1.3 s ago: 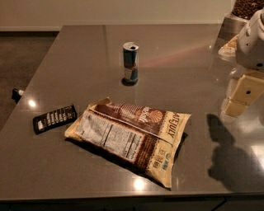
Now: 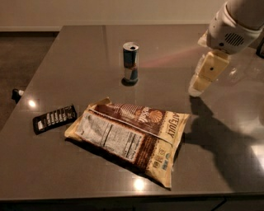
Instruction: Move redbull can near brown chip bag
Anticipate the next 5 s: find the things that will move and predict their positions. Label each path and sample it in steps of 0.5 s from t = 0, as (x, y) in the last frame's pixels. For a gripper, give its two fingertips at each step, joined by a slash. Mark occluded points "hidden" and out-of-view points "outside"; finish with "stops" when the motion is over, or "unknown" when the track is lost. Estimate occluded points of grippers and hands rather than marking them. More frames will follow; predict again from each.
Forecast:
Red Bull can: (131, 63) (131, 63) (131, 63) (131, 63) (131, 63) (131, 63) (130, 64) (129, 65) (131, 70) (132, 80) (134, 88)
robot gripper: (193, 94)/(199, 43) (180, 83)/(189, 39) (164, 76)/(176, 37) (147, 71)/(161, 36) (134, 69)/(149, 36) (124, 68)/(139, 38) (123, 66)/(134, 45) (122, 63)/(129, 51) (123, 67)/(130, 57) (124, 78)/(130, 68) (126, 88)/(132, 76)

